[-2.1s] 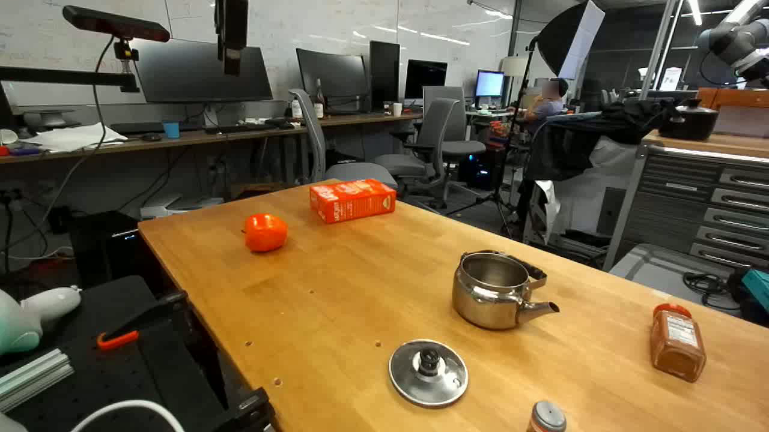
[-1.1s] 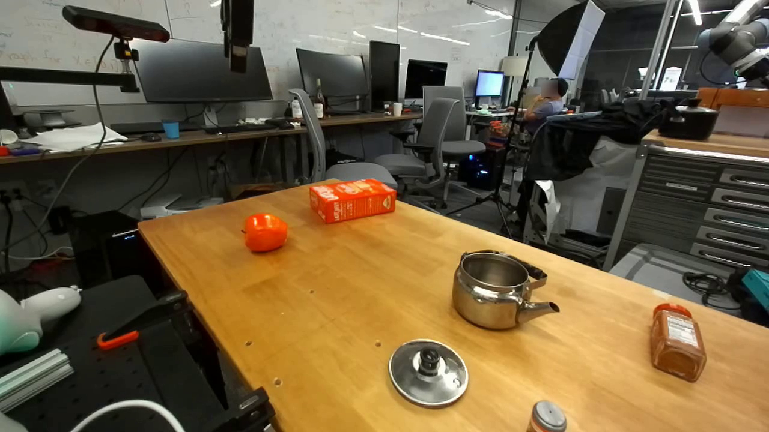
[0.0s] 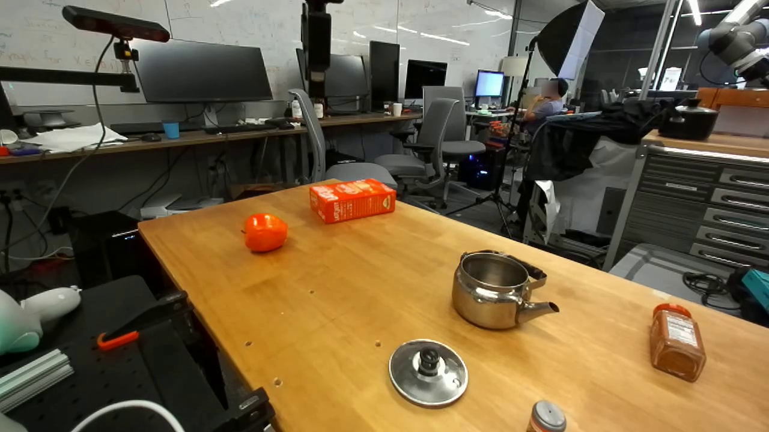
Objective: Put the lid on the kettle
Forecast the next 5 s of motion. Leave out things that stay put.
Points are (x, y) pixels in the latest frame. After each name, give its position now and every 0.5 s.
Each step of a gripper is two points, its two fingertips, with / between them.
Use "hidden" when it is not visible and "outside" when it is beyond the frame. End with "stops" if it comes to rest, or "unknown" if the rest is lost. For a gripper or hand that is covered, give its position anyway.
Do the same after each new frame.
gripper: (317, 97)/(312, 81) (354, 124)/(349, 106) (376, 145)/(371, 124) (383, 183)/(378, 159) (390, 205)/(387, 179) (402, 225)/(402, 194) (406, 251)/(407, 215) (404, 272)/(404, 234) (416, 284)/(414, 243) (432, 308)/(427, 262) (439, 343)/(433, 292)

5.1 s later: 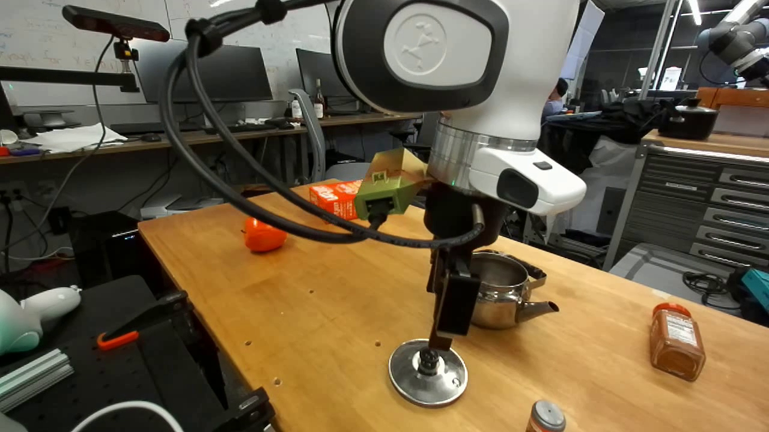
round metal lid with black knob: (428, 372) (428, 372) (428, 372) (428, 372) (428, 372) (421, 331) (415, 290) (422, 230) (440, 184) (454, 176) (468, 187)
gripper: (439, 347)/(433, 295) (440, 362)/(434, 309) (436, 377)/(431, 323) (431, 388)/(427, 333) (430, 379)/(428, 352) (429, 368)/(428, 351) (416, 305)/(415, 292) (422, 227)/(420, 217) (442, 180)/(440, 170) (457, 170)/(456, 161) (468, 186)/(468, 178)

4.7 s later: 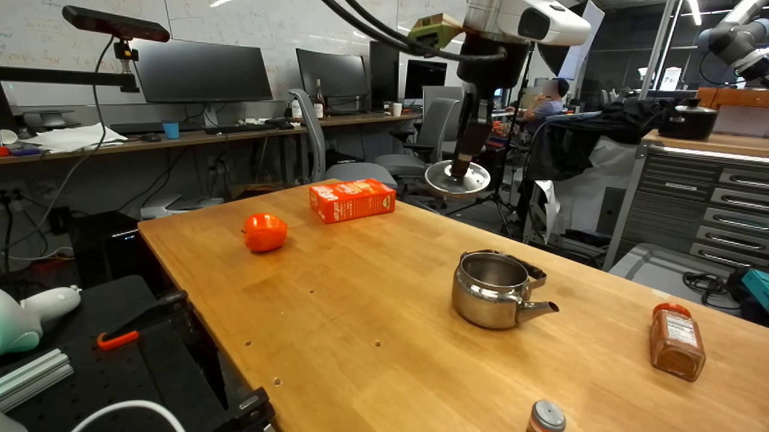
round metal lid with black knob: (458, 178) (473, 192) (487, 213) (497, 231) (500, 241) (502, 251) (500, 260) (498, 265) (494, 264) (490, 262) (487, 258)
gripper: (459, 174)/(459, 166) (476, 190)/(476, 183) (496, 210)/(496, 202) (500, 229)/(500, 222) (502, 238)/(502, 230) (505, 248)/(506, 240) (502, 258)/(502, 250) (502, 263)/(501, 255) (498, 263)/(496, 255) (491, 257)/(488, 250) (490, 255)/(487, 247)

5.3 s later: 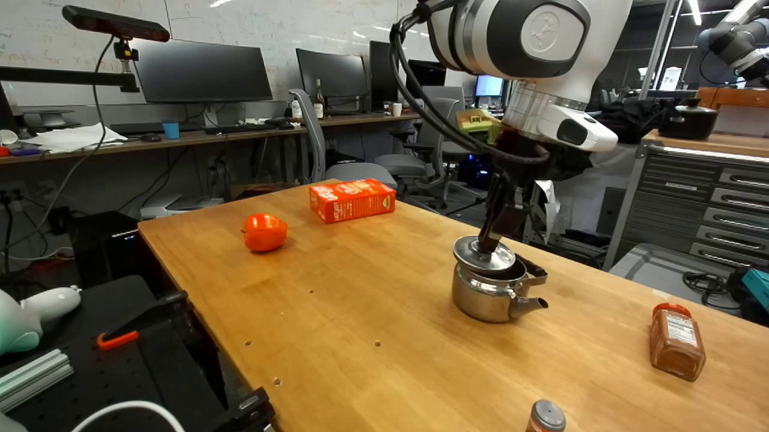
round metal lid with black knob: (484, 253) (487, 253) (493, 258) (495, 264) (498, 270) (497, 276) (490, 275) (476, 271) (468, 269) stops
stainless steel kettle: (494, 286) (494, 286) (494, 286) (497, 290) (501, 295) (500, 299) (494, 296) (480, 293) (472, 291) stops
gripper: (487, 251)/(485, 243) (490, 252)/(488, 243) (496, 255)/(494, 246) (495, 258)/(493, 249) (501, 267)/(499, 258) (499, 274)/(496, 266) (496, 273)/(493, 265) (477, 275)/(472, 263) (466, 271)/(451, 246) (438, 223)/(420, 199) (415, 176)/(387, 155)

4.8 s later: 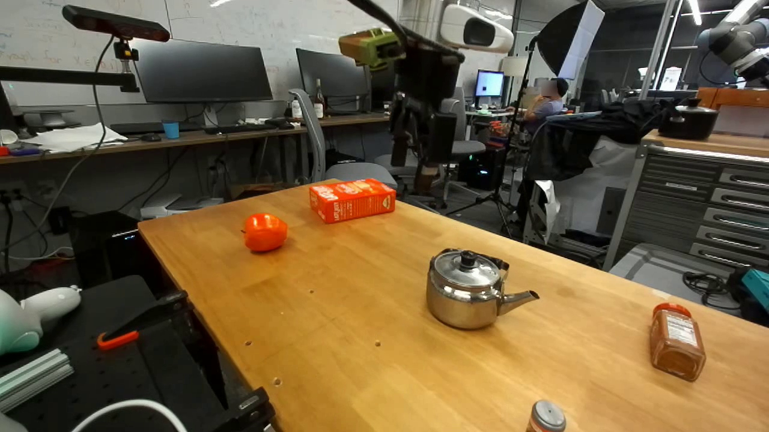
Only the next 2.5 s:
gripper: (422, 192)/(399, 169) (383, 153)/(348, 133) (326, 107)/(276, 93) (300, 96)/(251, 78) stops

